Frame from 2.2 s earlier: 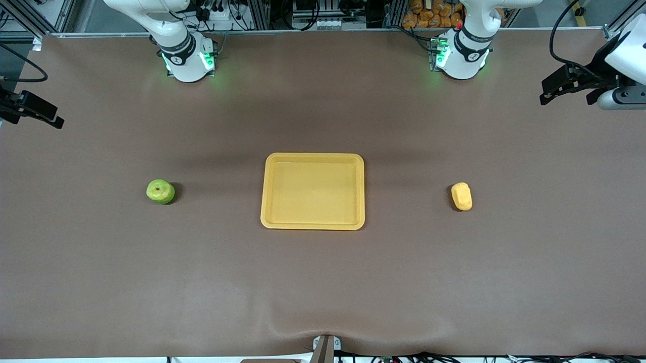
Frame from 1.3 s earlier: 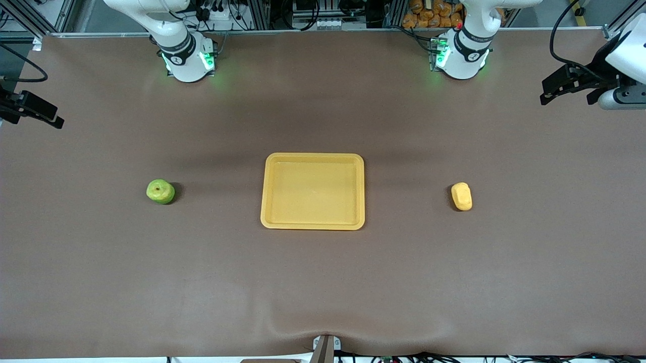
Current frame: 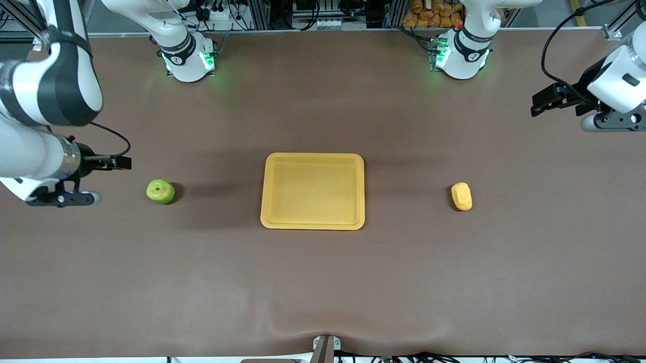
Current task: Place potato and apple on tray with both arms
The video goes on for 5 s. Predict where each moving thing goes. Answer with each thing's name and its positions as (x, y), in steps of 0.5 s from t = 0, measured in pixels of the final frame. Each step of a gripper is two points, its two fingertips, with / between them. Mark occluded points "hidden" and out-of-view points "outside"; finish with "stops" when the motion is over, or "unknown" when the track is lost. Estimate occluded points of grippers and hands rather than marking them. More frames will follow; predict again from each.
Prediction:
robot's left gripper: (536, 117)/(579, 115) (527, 130)/(567, 129) (515, 148)/(552, 147) (501, 164)/(536, 162) (490, 174)/(523, 171) (483, 183)/(514, 180) (476, 192)/(505, 188) (472, 198)/(499, 192) (466, 201)/(491, 194) (463, 201)/(485, 196) (459, 202)/(480, 197)
robot's right gripper: (91, 166)/(128, 166) (101, 177)/(136, 177) (96, 193)/(131, 193) (96, 202)/(125, 206) (116, 206)/(144, 210) (126, 209)/(152, 213) (129, 181)/(154, 185) (136, 176)/(161, 180) (147, 183)/(172, 186) (145, 185)/(171, 185) (144, 188)/(170, 189)

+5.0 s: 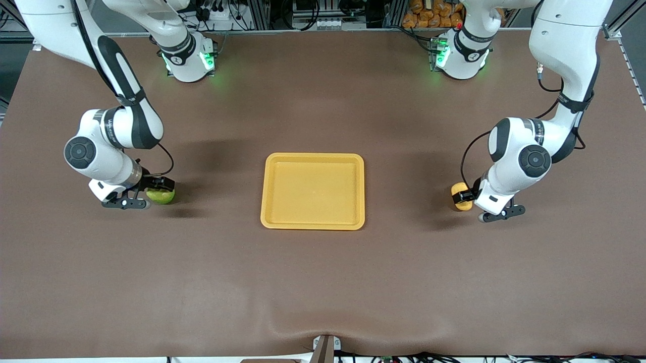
green apple: (160, 191) (159, 191) (158, 192) (157, 193) (163, 189) (161, 188) (184, 189) (215, 186) (238, 185) (259, 182) (267, 183)
yellow potato: (461, 196) (460, 196) (446, 192) (429, 189) (403, 186) hidden hidden (348, 190) (346, 191) (348, 194) (349, 196)
robot's left gripper: (460, 202)/(480, 197) (458, 201)/(474, 198) (448, 200)/(461, 198) (424, 193)/(437, 193) (397, 188)/(411, 190) (368, 188)/(382, 191) (353, 192)/(367, 195) (346, 191)/(360, 193) (342, 193)/(356, 195) stops
robot's right gripper: (144, 188)/(170, 189) (143, 191)/(169, 192) (145, 191)/(168, 196) (147, 191)/(168, 197) (152, 188)/(173, 192) (149, 190)/(173, 190) (170, 193)/(194, 189) (204, 192)/(225, 176) (233, 196)/(243, 172) (259, 191)/(258, 167) (269, 194)/(266, 171)

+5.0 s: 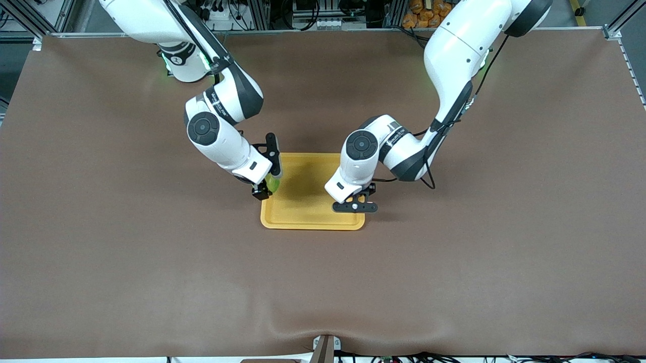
green apple: (266, 183) (271, 186) (276, 186) (283, 185) stops
robot's left gripper: (344, 198)/(357, 198) (343, 198)/(358, 198) (337, 201)/(364, 201) (361, 210)/(391, 207) (405, 209)/(438, 203) (453, 201)/(490, 197) (492, 188)/(532, 185) (522, 167)/(564, 166) (532, 153)/(575, 151) (537, 133)/(581, 131) (542, 116)/(586, 115)
robot's right gripper: (269, 194)/(266, 171) (272, 199)/(270, 177) (281, 196)/(278, 175) (286, 196)/(282, 175) (286, 197)/(281, 177) (286, 199)/(280, 177) (285, 200)/(280, 177) (280, 197)/(276, 173) (273, 200)/(271, 176) (245, 204)/(252, 178) (202, 197)/(222, 175)

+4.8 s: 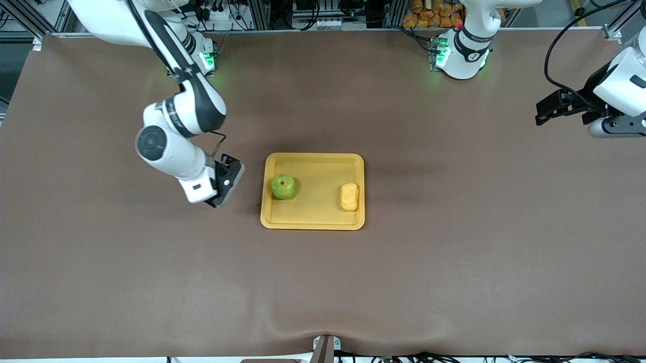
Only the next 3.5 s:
robot's left gripper: (542, 125)/(586, 123) (539, 106)/(585, 105) (537, 104)/(582, 103) (538, 102)/(583, 102) stops
robot's right gripper: (224, 200)/(238, 175) (157, 200)/(183, 182) (84, 189)/(115, 175) (51, 157)/(86, 148) (60, 137)/(95, 133) (33, 136)/(73, 133) (33, 125)/(72, 127) (32, 124)/(73, 126)

